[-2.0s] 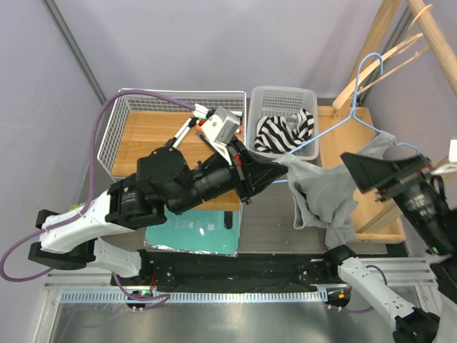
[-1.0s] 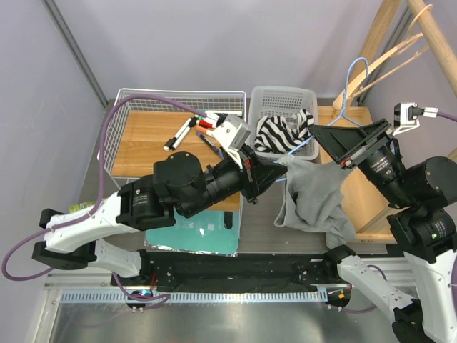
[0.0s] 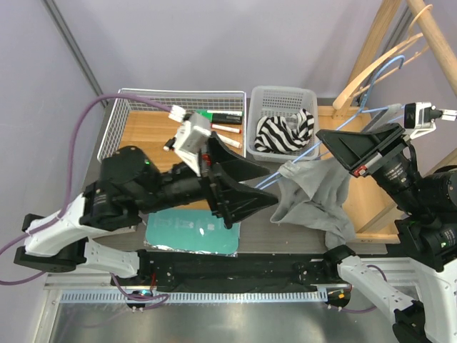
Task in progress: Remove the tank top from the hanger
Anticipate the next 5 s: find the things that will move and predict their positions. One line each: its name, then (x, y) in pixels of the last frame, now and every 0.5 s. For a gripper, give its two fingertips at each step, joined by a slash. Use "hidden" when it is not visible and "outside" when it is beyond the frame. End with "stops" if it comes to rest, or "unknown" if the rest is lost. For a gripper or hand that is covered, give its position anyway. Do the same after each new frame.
grey tank top: (321, 191) (326, 192) (337, 200) (337, 205) (331, 213) (309, 204) (289, 204) (297, 208) (299, 211) (297, 205) (300, 202)
blue wire hanger: (346, 132) (350, 135) (378, 142) (379, 148) (382, 162) (381, 151) (379, 136) (382, 142) (381, 162) (378, 189) (385, 206)
robot's left gripper: (271, 173)/(278, 197) (265, 180)/(268, 210) (279, 205)/(281, 227) (302, 202)/(307, 226) (308, 201)/(308, 201) (277, 180)/(277, 180) (267, 187)/(267, 187) (290, 188)/(290, 188) (306, 168)/(306, 168) (314, 156)/(314, 156) (341, 137)/(341, 137)
robot's right gripper: (318, 127)/(318, 127) (320, 133)/(319, 133) (346, 139)/(346, 139) (351, 142)/(350, 142) (361, 156)/(359, 155) (340, 148)/(339, 148) (349, 127)/(349, 127) (348, 126)/(348, 126) (353, 155)/(352, 155) (376, 163)/(374, 163) (389, 173)/(386, 173)

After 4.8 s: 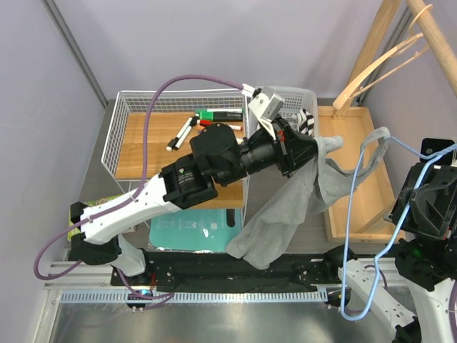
grey tank top: (300, 200) (300, 206) (300, 209) (285, 209) (282, 210) (280, 213) (280, 216) (281, 218) stops
blue wire hanger: (387, 209) (382, 203) (378, 184) (370, 133) (381, 114) (386, 105) (387, 104) (398, 113) (406, 117) (408, 123) (407, 132)
robot's left gripper: (327, 144)/(327, 144) (350, 151)/(350, 151) (332, 154)/(332, 154) (307, 157)/(307, 157) (299, 161)/(299, 161) (299, 165)/(299, 165) (296, 177)/(296, 177) (297, 181)/(297, 181) (297, 183)/(297, 183) (297, 185)/(297, 185) (298, 187)/(298, 187)
robot's right gripper: (405, 183)/(403, 183) (390, 173)/(388, 173) (393, 164)/(391, 164) (339, 111)/(338, 112) (350, 82)/(349, 82) (350, 77)/(350, 77) (364, 79)/(364, 80) (382, 88)/(381, 88) (391, 90)/(391, 90) (413, 98)/(412, 99) (393, 107)/(392, 108)

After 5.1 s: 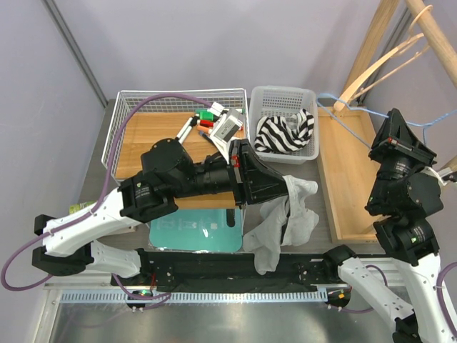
grey tank top: (282, 222) (286, 221) (290, 214) (298, 209) (309, 212) (315, 219) (286, 224) (275, 231) (277, 232) (280, 232) (293, 224)
blue wire hanger: (407, 134) (416, 150) (421, 157) (414, 167) (414, 164) (410, 170) (408, 171) (404, 165) (411, 165) (424, 163) (423, 165)
robot's left gripper: (298, 187)/(298, 187) (303, 187)/(303, 187) (308, 173)/(308, 173) (329, 161)/(329, 161) (338, 171)/(338, 171) (321, 173)/(321, 173) (310, 177)/(310, 177) (298, 177)/(298, 177) (299, 180)/(299, 180) (309, 183)/(309, 183) (329, 173)/(329, 173)
robot's right gripper: (392, 109)/(390, 111) (377, 124)/(366, 140) (323, 178)/(334, 175) (306, 231)/(316, 205) (335, 201)/(356, 197) (388, 206)/(407, 214) (375, 203)/(380, 205) (364, 195)/(366, 196) (362, 189)/(363, 190) (388, 187)/(397, 197) (314, 221)/(330, 206)

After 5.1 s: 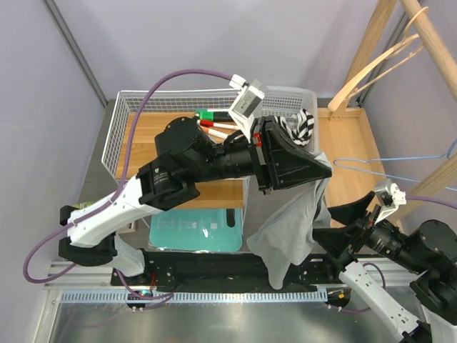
grey tank top: (294, 223) (305, 213) (308, 197) (299, 181) (294, 137) (286, 116) (278, 118) (280, 132) stops
robot's left gripper: (332, 170)/(332, 170) (353, 164)/(353, 164) (367, 170)/(367, 170) (356, 181)/(356, 182) (260, 154)/(260, 188) (244, 175)/(245, 206) (230, 176)/(227, 209) (232, 183)/(228, 214) (218, 200)/(209, 228) (204, 208)/(191, 237) (185, 236)/(169, 265)
robot's right gripper: (308, 227)/(322, 208) (300, 241)/(307, 215) (293, 210)/(300, 191) (296, 163)/(296, 162) (300, 103)/(301, 103) (296, 69)/(297, 69) (287, 90)/(288, 90) (284, 113)/(286, 113) (272, 128)/(292, 127) (271, 122)/(298, 122) (263, 167)/(290, 167)

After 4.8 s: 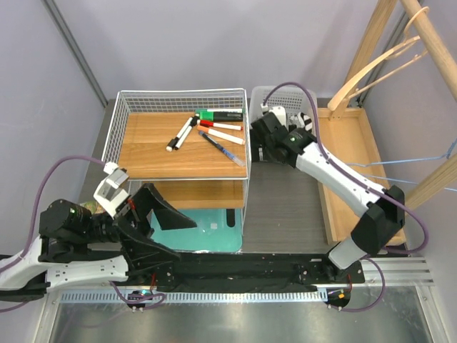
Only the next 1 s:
blue wire hanger: (423, 167) (423, 169) (426, 177)
robot's left gripper: (198, 225)/(184, 254) (189, 248)/(178, 270) (216, 262)/(213, 275)
robot's right gripper: (261, 154)/(287, 152) (259, 191)/(284, 191) (264, 214)/(283, 217)

